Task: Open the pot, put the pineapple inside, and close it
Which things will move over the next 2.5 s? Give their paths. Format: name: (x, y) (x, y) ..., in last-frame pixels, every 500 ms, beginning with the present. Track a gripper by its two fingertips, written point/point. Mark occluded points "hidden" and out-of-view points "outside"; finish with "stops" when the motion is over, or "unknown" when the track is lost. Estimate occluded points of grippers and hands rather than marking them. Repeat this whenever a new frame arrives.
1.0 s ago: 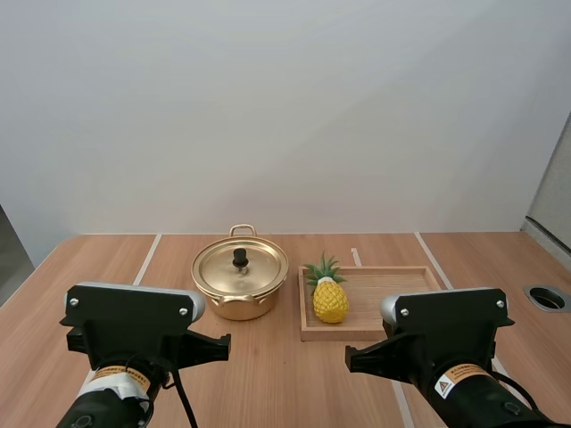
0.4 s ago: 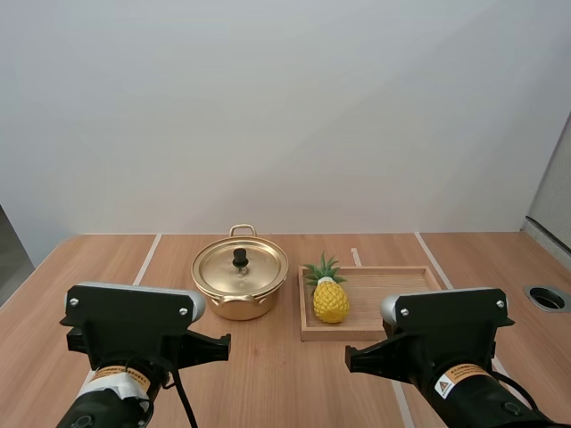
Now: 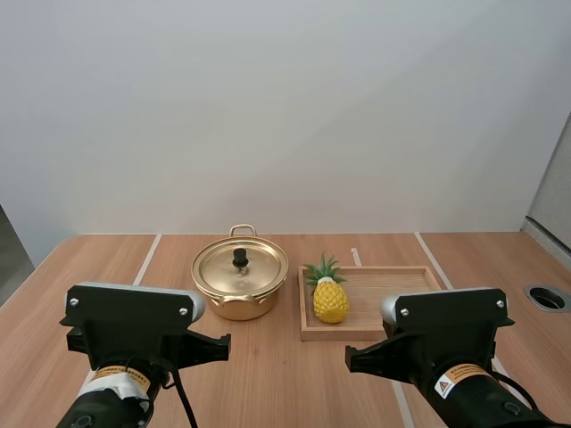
robot's left gripper: (177, 301)/(177, 301) (177, 301)/(177, 301) (177, 301)/(177, 301) (177, 301)/(177, 301) (147, 300)/(200, 302) (147, 291)/(202, 292)
robot's right gripper: (390, 318)/(390, 318) (390, 318)/(390, 318) (390, 318)/(390, 318) (386, 317)/(386, 317) (380, 317)/(411, 315) (372, 304)/(423, 302)

